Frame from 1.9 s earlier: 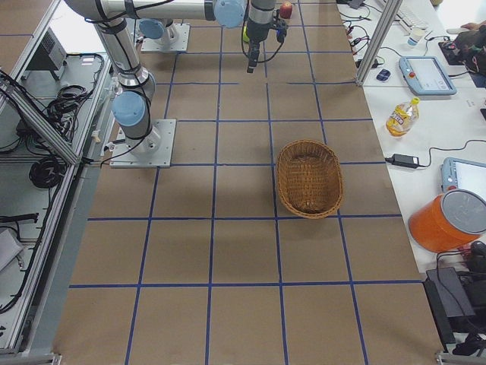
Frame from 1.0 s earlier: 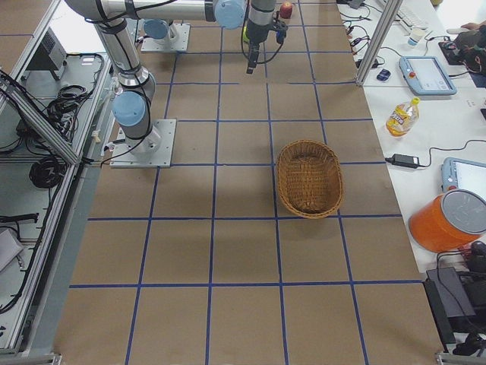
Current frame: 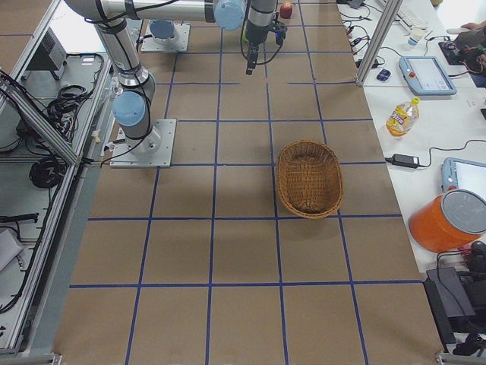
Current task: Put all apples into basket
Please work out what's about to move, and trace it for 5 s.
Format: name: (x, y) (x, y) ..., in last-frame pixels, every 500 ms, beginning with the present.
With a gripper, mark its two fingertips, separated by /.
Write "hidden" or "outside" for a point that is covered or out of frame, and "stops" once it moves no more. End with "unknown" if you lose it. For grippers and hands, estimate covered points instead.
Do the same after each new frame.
green apple: (249, 34) (249, 34) (257, 46) (266, 58) (270, 68) (269, 75) stops
robot's left gripper: (250, 23)/(250, 33) (248, 28)/(248, 37) (252, 28)/(254, 37) (264, 45)/(268, 54) (266, 68)/(273, 77) (265, 65)/(273, 75) (273, 45)/(279, 54) (274, 17)/(275, 27) (266, 1)/(264, 12) outside/(254, 5) (251, 2)/(247, 11)
robot's right gripper: (249, 59)/(248, 74) (249, 59)/(248, 74) (248, 60)/(247, 75) (247, 61)/(246, 76) (247, 61)/(246, 76) (247, 62)/(247, 77) (250, 63)/(249, 78) (263, 66)/(262, 81) (273, 67)/(271, 81) (272, 64)/(270, 76) (271, 64)/(269, 77)

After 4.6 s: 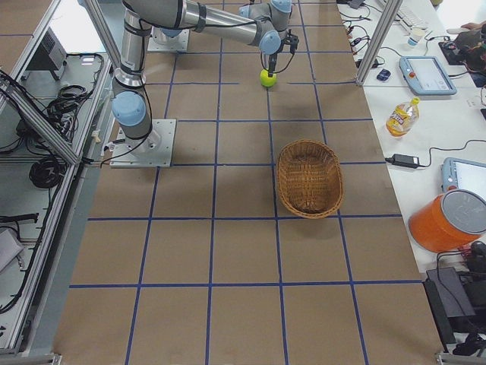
green apple: (268, 78) (268, 78) (268, 78) (268, 78) (268, 78) (277, 76) (287, 86) (297, 128) (308, 170) (309, 183) (307, 187)
dark purple-red apple: hidden hidden hidden (249, 10) (257, 17) hidden hidden hidden (267, 83) stops
robot's left gripper: outside/(252, 6) (250, 4)/(246, 12) (249, 7)/(245, 15) (252, 7)/(249, 15) (259, 13)/(257, 22) (264, 30)/(266, 39) (264, 49)/(269, 57) (260, 70)/(266, 80) (265, 57)/(272, 67) (277, 19)/(280, 29) outside/(285, 9)
robot's right gripper: (271, 64)/(270, 76) (271, 64)/(269, 78) (271, 67)/(269, 81) (270, 68)/(269, 81) (268, 71)/(267, 84) (272, 70)/(271, 82) (291, 77)/(289, 90) (304, 117)/(305, 133) (309, 166)/(314, 183) (306, 182)/(311, 199) (304, 183)/(309, 202)

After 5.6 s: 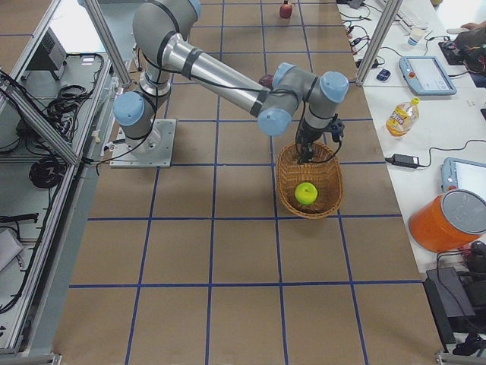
dark purple-red apple: (267, 83) (267, 83) (267, 83) (267, 83) (267, 83) (267, 83) (272, 85) (280, 88) (288, 91) (296, 122) (304, 160)
red-yellow apple: (286, 11) (286, 11) hidden hidden hidden (282, 10) hidden hidden hidden hidden (267, 79)
robot's left gripper: outside/(285, 4) outside/(285, 7) (286, 2)/(284, 10) (285, 4)/(283, 13) (285, 5)/(283, 13) (285, 4)/(284, 11) (273, 9)/(273, 16) (262, 19)/(264, 27) (258, 41)/(262, 50) (256, 67)/(261, 75) (261, 69)/(266, 77)
robot's right gripper: (299, 146)/(300, 165) (291, 87)/(289, 102) (278, 62)/(277, 75) (271, 61)/(271, 73) (267, 65)/(268, 77) (270, 73)/(270, 85) (268, 80)/(268, 91) (268, 80)/(268, 90) (288, 86)/(286, 97) (303, 120)/(303, 133) (305, 158)/(307, 173)

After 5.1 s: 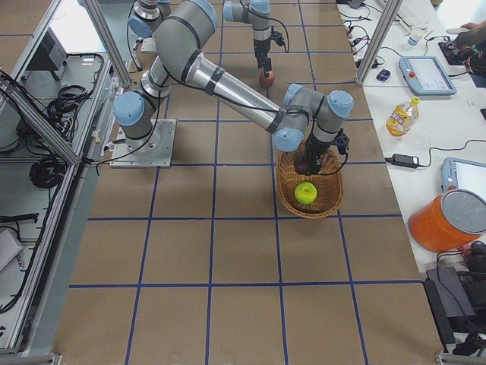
dark purple-red apple: (305, 164) (302, 172) (301, 176) stops
robot's left gripper: (261, 69)/(266, 76) (262, 56)/(267, 65) (259, 15)/(259, 25) outside outside outside stops
robot's right gripper: (305, 160)/(307, 175) (302, 167)/(304, 182) (298, 165)/(300, 183) (295, 131)/(297, 149) (291, 87)/(292, 102) (281, 67)/(279, 80) (278, 65)/(275, 77) (273, 65)/(269, 76) (271, 68)/(267, 79) (270, 71)/(266, 82) (272, 73)/(269, 83)

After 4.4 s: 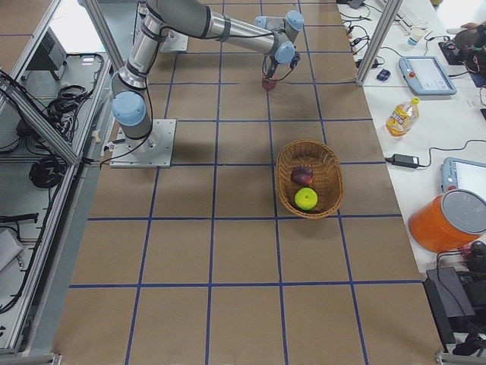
red-yellow apple: (269, 81) (274, 80) (279, 80) (286, 92) (294, 115) (303, 139) (308, 153) (312, 158) stops
robot's right gripper: (270, 71)/(266, 82) (272, 72)/(268, 83) (277, 73)/(273, 82) (291, 77)/(287, 87) (299, 115)/(298, 127) (306, 139)/(307, 152) (307, 145)/(308, 158) (308, 138)/(309, 154) (295, 93)/(295, 109) (269, 50)/(269, 64) (250, 52)/(251, 65)

